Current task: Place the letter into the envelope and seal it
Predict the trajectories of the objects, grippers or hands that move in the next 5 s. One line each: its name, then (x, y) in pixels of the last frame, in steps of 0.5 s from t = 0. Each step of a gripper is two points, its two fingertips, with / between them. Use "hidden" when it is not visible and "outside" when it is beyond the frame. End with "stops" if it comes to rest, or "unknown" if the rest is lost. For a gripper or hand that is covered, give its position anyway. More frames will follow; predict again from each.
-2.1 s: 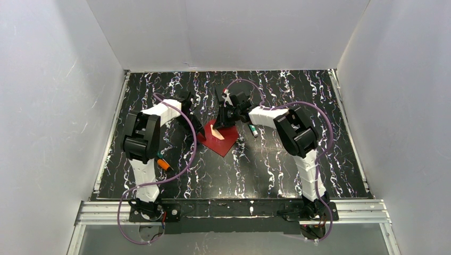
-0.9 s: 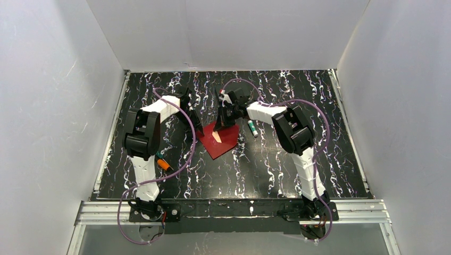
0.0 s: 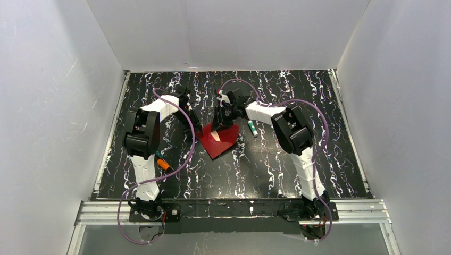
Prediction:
green and white glue stick: (252, 128) (252, 128) (252, 128) (252, 128) (252, 128) (252, 128) (252, 128) (252, 128) (253, 128) (245, 116) (230, 98)
small white glue cap: (255, 134) (255, 134) (255, 134) (255, 134) (255, 134) (255, 134) (255, 134) (255, 134) (255, 134) (247, 123) (230, 107)
robot's left gripper: (199, 137)/(203, 135) (199, 137)/(202, 135) (199, 137)/(202, 135) (200, 136)/(202, 135) (200, 136)/(203, 134) (200, 132)/(204, 128) (192, 124)/(201, 118) (169, 116)/(186, 106) (166, 112)/(182, 102) (173, 109)/(188, 99) (193, 93)/(201, 85)
robot's right gripper: (210, 131)/(213, 131) (213, 131)/(220, 131) (215, 131)/(218, 131) (216, 131)/(218, 131) (215, 131)/(215, 131) (215, 129)/(218, 129) (231, 109)/(246, 109) (247, 128)/(258, 126) (250, 131)/(257, 130) (247, 126)/(251, 126) (225, 93)/(226, 93)

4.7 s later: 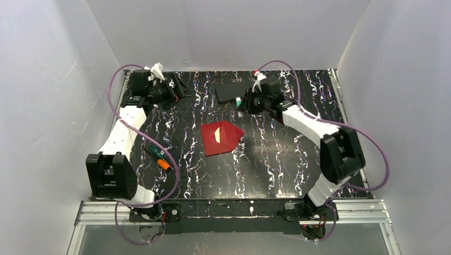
green and white glue stick: (239, 105) (221, 91) (214, 102) (215, 104) (216, 96) (216, 81) (215, 79) (202, 77) (194, 78) (201, 88) (205, 93)
small white glue cap: (240, 114) (221, 101) (216, 110) (219, 110) (221, 98) (221, 84) (221, 83) (228, 87) (237, 95) (257, 121) (268, 134)
robot's left gripper: (182, 102)/(194, 93) (208, 95)/(216, 91) (215, 95)/(217, 93) (218, 102)/(219, 100) (215, 89)/(216, 87) (214, 77)/(214, 75) (214, 76)/(214, 73) (211, 82)/(211, 80) (193, 77)/(194, 74) (199, 84)/(199, 82) (202, 89)/(203, 88)
robot's right gripper: (237, 109)/(241, 109) (219, 93)/(220, 93) (212, 103)/(214, 102) (214, 107)/(216, 106) (220, 99)/(228, 103) (223, 73)/(222, 82) (220, 78)/(220, 81) (220, 84)/(220, 87) (231, 88)/(233, 89) (259, 129)/(263, 129) (261, 134)/(273, 134)

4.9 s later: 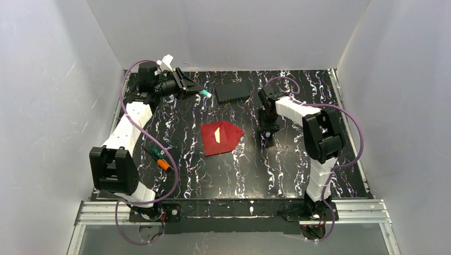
green and white glue stick: (204, 92) (206, 96) (208, 99) (209, 101) (208, 99) hidden hidden (202, 97) hidden hidden hidden
robot's left gripper: (202, 89)/(203, 88) (207, 95)/(208, 94) (211, 96)/(212, 95) (211, 97)/(212, 97) (213, 93)/(215, 92) (214, 86)/(215, 86) (216, 97)/(217, 97) (206, 99)/(207, 101) (203, 102)/(205, 105) (206, 104)/(207, 106) (206, 105)/(208, 109)
robot's right gripper: (262, 134)/(272, 134) (245, 111)/(259, 109) (210, 119)/(215, 110) (208, 104)/(211, 101) (204, 103)/(206, 102) (205, 93)/(207, 93) (216, 88)/(226, 84) (206, 86)/(219, 90) (200, 96)/(211, 100) (198, 102)/(205, 103) (201, 103)/(205, 104)

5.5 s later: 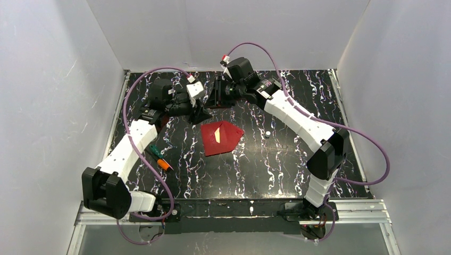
robot's left gripper: (209, 110)/(212, 115) (211, 111)/(212, 113) (213, 111)/(213, 114) (215, 113)/(215, 115) (219, 117)/(218, 119) (217, 101)/(218, 102) (212, 95)/(214, 96) (214, 101)/(215, 101) (213, 112)/(213, 114) (211, 107)/(213, 109) (214, 105)/(215, 107)
robot's right gripper: (205, 106)/(209, 107) (206, 105)/(210, 105) (209, 104)/(210, 102) (210, 104)/(210, 101) (212, 107)/(213, 97) (211, 81)/(224, 84) (206, 86)/(209, 87) (203, 91)/(204, 90) (201, 101)/(201, 99) (198, 84)/(209, 82) (195, 93)/(205, 90)

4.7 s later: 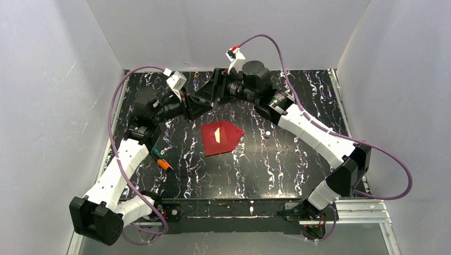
green and white glue stick: (204, 103) (206, 105) (209, 107) (209, 107) (205, 100) (201, 93) (204, 96) (210, 101) (213, 105) stops
robot's left gripper: (211, 104)/(212, 106) (216, 107)/(216, 109) (216, 110)/(216, 112) (215, 113)/(215, 115) (213, 97)/(214, 99) (207, 94)/(209, 96) (198, 96)/(200, 99) (217, 110)/(218, 112) (221, 113)/(221, 114) (220, 112)/(220, 114) (216, 101)/(217, 102)
robot's right gripper: (197, 92)/(208, 91) (201, 97)/(206, 93) (203, 102)/(206, 97) (203, 99)/(204, 98) (205, 86)/(206, 86) (204, 84)/(205, 84) (199, 89)/(203, 93) (219, 90)/(231, 95) (216, 95)/(220, 92) (211, 99)/(211, 99) (210, 90)/(211, 91)

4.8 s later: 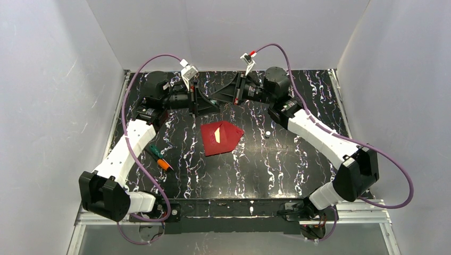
green and white glue stick: (214, 103) hidden hidden (212, 99) (214, 99) (214, 99) (211, 94) (210, 96) (210, 101) stops
robot's left gripper: (220, 108)/(220, 109) (201, 98)/(203, 100) (205, 103)/(207, 106) (220, 106)/(221, 106) (221, 107)/(222, 108) (221, 106)/(222, 107) (220, 100)/(221, 101) (213, 101)/(215, 104) (215, 103)/(216, 106) (216, 102)/(217, 105) (211, 100)/(215, 109)
robot's right gripper: (211, 96)/(212, 96) (202, 93)/(204, 94) (204, 81)/(215, 94) (222, 82)/(226, 85) (216, 87)/(221, 89) (213, 90)/(216, 92) (212, 89)/(212, 89) (211, 93)/(212, 94) (211, 95)/(216, 98) stops

